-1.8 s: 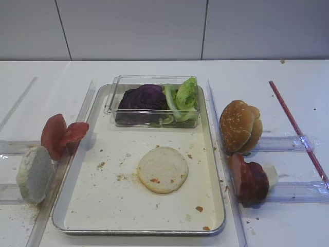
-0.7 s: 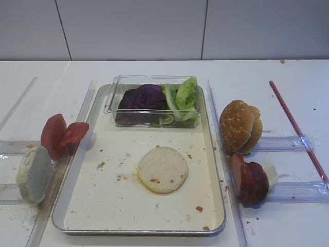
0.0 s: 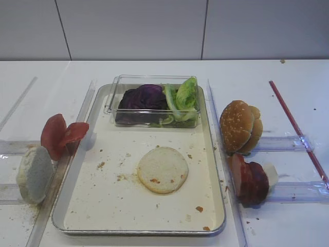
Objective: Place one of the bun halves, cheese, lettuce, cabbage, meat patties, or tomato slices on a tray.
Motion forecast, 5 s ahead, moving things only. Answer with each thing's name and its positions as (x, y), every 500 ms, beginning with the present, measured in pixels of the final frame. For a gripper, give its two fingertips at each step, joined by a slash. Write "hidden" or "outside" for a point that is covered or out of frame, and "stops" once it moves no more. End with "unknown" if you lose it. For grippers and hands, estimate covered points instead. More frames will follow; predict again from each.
green lettuce leaves: (180, 99) (180, 99) (180, 99) (180, 99) (180, 100) (180, 103) (180, 103) (179, 96) (175, 80) (175, 72) (174, 93)
robot's right gripper: outside (298, 37)/(328, 44) (187, 50)/(211, 52) (156, 75)/(177, 76) (161, 95)/(181, 94) (166, 105)/(184, 102) (173, 107)/(178, 106) (172, 99)/(174, 99) (168, 85)/(170, 85) (165, 73)/(168, 73) (164, 96)/(167, 96)

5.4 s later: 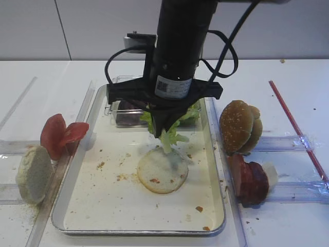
green lettuce leaves: (164, 128) (161, 153) (158, 168) (156, 172) (153, 171) (152, 169) stops
robot's right gripper: (154, 134)/(157, 134) (155, 160)/(158, 159) (150, 175)/(153, 174) (138, 179)/(159, 176) (134, 172)/(160, 169) (133, 164)/(164, 160) (149, 122)/(182, 122) (203, 79)/(235, 82) (261, 51)/(293, 53) (283, 47)/(315, 47) (298, 29)/outside

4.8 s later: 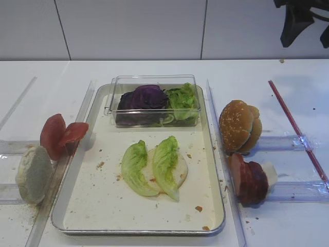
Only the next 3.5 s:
robot's right gripper: (288, 40)/(320, 40) outside outside outside stops

